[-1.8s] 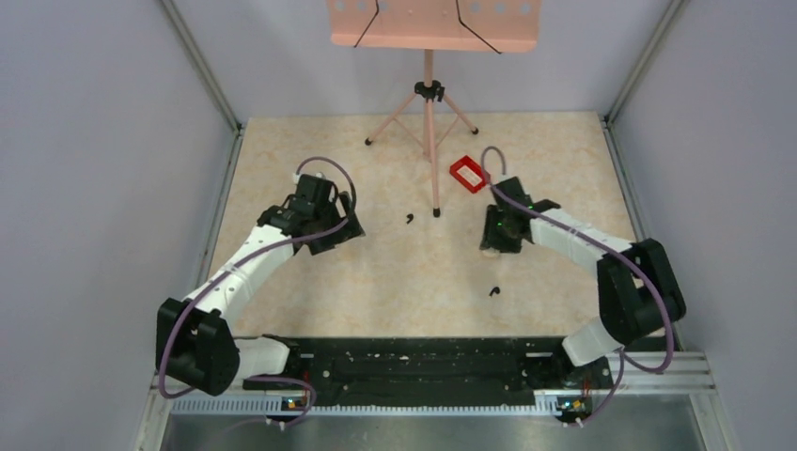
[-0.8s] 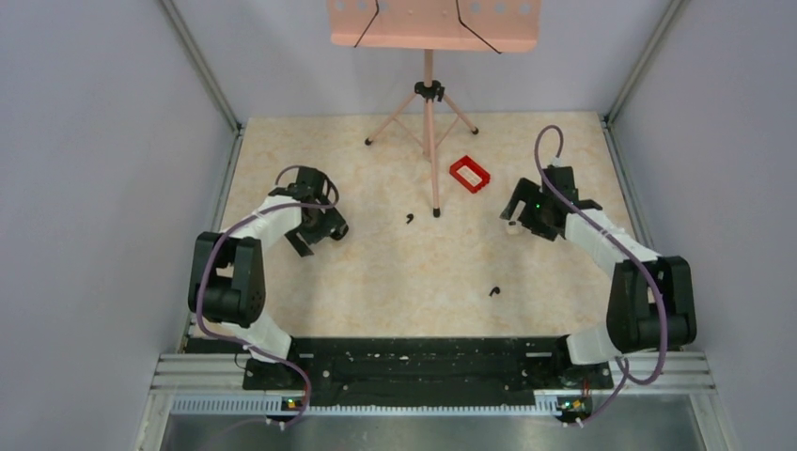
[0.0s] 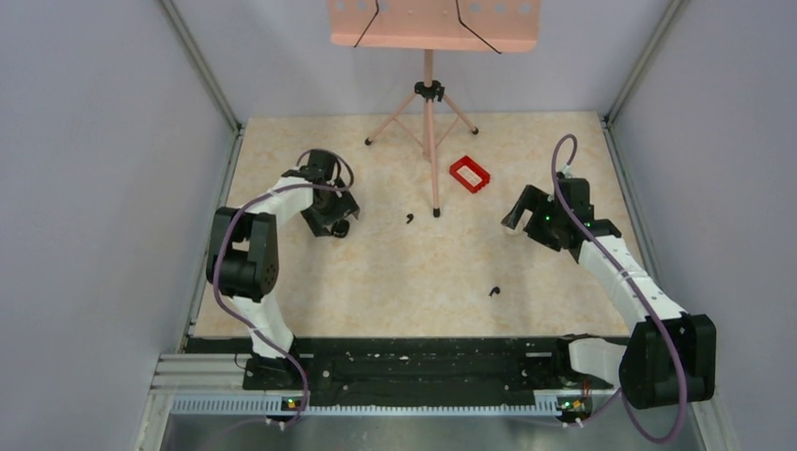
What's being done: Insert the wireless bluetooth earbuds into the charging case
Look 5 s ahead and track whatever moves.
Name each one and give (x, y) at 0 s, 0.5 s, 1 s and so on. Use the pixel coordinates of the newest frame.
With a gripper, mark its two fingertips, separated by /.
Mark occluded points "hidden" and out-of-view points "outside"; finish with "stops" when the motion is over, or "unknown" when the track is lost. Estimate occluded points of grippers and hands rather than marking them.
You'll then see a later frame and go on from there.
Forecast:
black earbud charging case: (340, 229) (340, 229) (346, 227) (373, 235) (410, 248) (417, 253) (418, 250) (434, 238) (437, 245) (436, 253) (435, 256)
robot's left gripper: (331, 234)/(355, 219) (331, 232)/(357, 224) (343, 231)/(358, 228) (360, 244)/(376, 242) (405, 246)/(419, 249) (410, 251)/(424, 257) (409, 250)/(422, 257) (400, 242)/(425, 255) (407, 236)/(415, 238) (426, 255)/(430, 256) (429, 256)/(431, 257)
robot's right gripper: (504, 222)/(534, 236) (499, 220)/(527, 235) (498, 221)/(526, 236) (469, 232)/(493, 244) (442, 230)/(456, 243) (427, 227)/(437, 237) (415, 245)/(417, 247) (436, 233)/(437, 235) (441, 243)/(442, 243) (437, 250)/(437, 249) (436, 252)/(435, 251)

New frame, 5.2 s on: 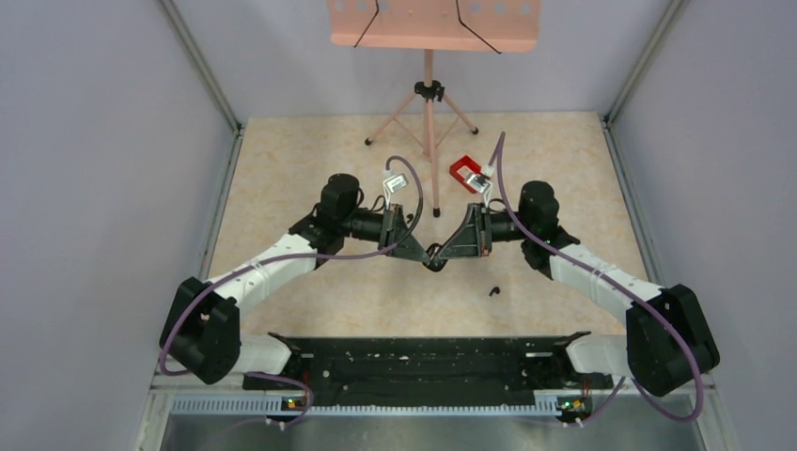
black earbud charging case: (435, 257) (433, 250) (432, 243) (430, 238) (425, 235) (425, 233) (425, 229) (424, 231) (419, 241) (432, 260) (438, 265)
robot's left gripper: (430, 257)/(430, 257) (429, 255)/(430, 255) (427, 246)/(428, 245) (423, 240)/(424, 240) (418, 238)/(419, 237) (418, 236)/(419, 235) (419, 232)/(419, 230) (419, 231)/(420, 229) (412, 234)/(419, 226) (397, 236)/(411, 230) (361, 251)/(382, 238)
robot's right gripper: (436, 254)/(436, 253) (435, 255)/(436, 251) (434, 249)/(437, 246) (435, 245)/(439, 243) (438, 245)/(442, 244) (433, 236)/(434, 235) (428, 234)/(426, 237) (425, 231)/(424, 233) (425, 231)/(425, 231) (425, 231)/(425, 231) (423, 246)/(442, 247)

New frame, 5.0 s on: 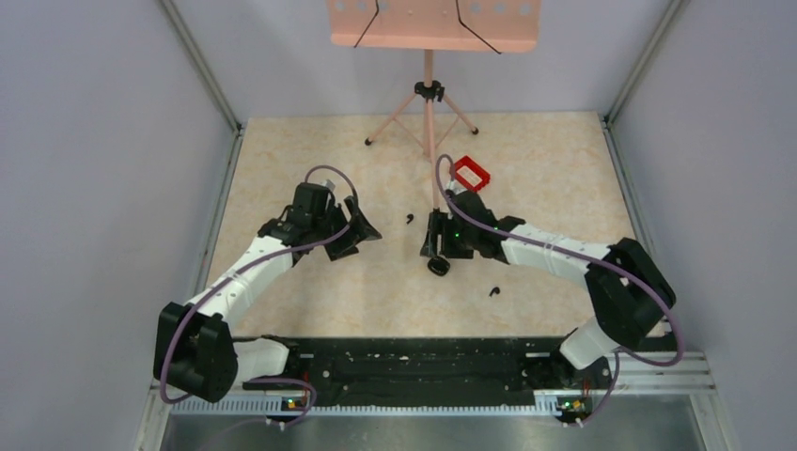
black earbud charging case: (438, 265) (437, 265) (439, 266) (452, 268) (450, 269) (440, 269) (426, 266) (410, 253) stops
robot's left gripper: (359, 250)/(380, 236) (358, 251)/(379, 237) (358, 251)/(379, 238) (360, 252)/(381, 238) (360, 253)/(381, 240) (360, 255)/(381, 242) (371, 263)/(390, 251) (385, 271)/(397, 263) (389, 256)/(400, 248) (397, 255)/(405, 249) (400, 251)/(405, 248)
robot's right gripper: (422, 252)/(444, 253) (429, 266)/(453, 266) (427, 262)/(453, 260) (441, 256)/(472, 258) (443, 262)/(465, 273) (437, 259)/(447, 263) (422, 261)/(433, 266) (405, 244)/(412, 251) stops

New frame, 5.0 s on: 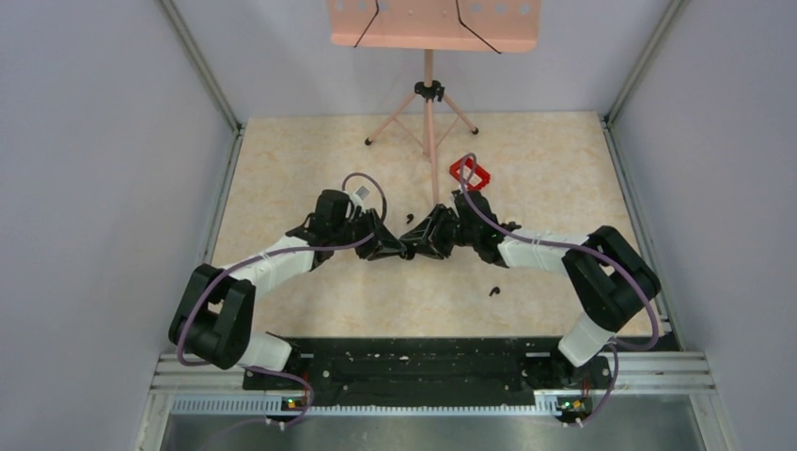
black earbud charging case: (407, 250) (406, 250) (407, 245) (409, 238) (410, 236) (410, 238) (411, 240) (413, 235) stops
robot's left gripper: (400, 251)/(405, 248) (402, 250)/(404, 248) (404, 251)/(407, 248) (408, 239)/(410, 237) (407, 236)/(409, 233) (408, 242)/(409, 239) (408, 240)/(410, 238) (411, 235)/(411, 233) (411, 230)/(411, 229) stops
robot's right gripper: (402, 241)/(409, 249) (401, 242)/(408, 249) (406, 239)/(419, 254) (413, 238)/(425, 251) (413, 236)/(424, 248) (431, 239)/(441, 251) (435, 231)/(436, 232) (418, 229)/(417, 230) (414, 229)/(414, 230) (415, 226)/(416, 227) (418, 235)/(419, 236)

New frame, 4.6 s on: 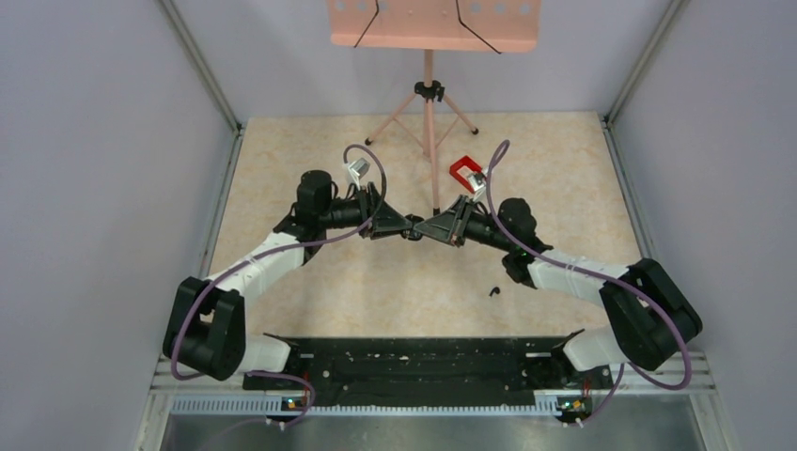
robot's left gripper: (408, 229)/(412, 224) (405, 234)/(412, 226) (403, 237)/(411, 228) (402, 236)/(411, 228) (407, 239)/(415, 227) (409, 235)/(413, 224) (399, 239)/(406, 230) (397, 240)/(405, 231) (394, 238)/(403, 231) (383, 231)/(396, 227) (381, 242)/(396, 264)

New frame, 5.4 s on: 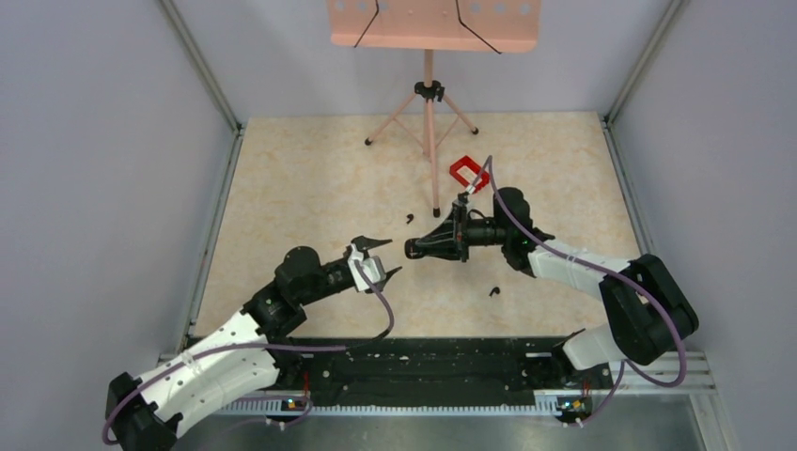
black earbud charging case: (415, 248) (413, 244) (410, 244) (409, 247) (406, 244) (404, 237) (396, 230) (407, 242) (407, 242) (407, 242) (410, 229)
robot's left gripper: (392, 241)/(401, 265) (405, 241)/(411, 264) (404, 237)/(409, 257) (407, 240)/(411, 256) (409, 245)/(410, 250) (397, 236)/(401, 242) (392, 236)/(396, 238) (403, 240)/(404, 239) (403, 240)/(404, 239) (403, 241)/(403, 240) (381, 235)/(395, 236)
robot's right gripper: (417, 247)/(417, 250) (415, 243)/(416, 246) (412, 242)/(413, 246) (413, 245)/(414, 248) (411, 236)/(415, 254) (422, 232)/(431, 250) (437, 230)/(447, 230) (420, 243)/(423, 237) (411, 240)/(410, 237) (410, 240)/(408, 240) (414, 227)/(413, 227)

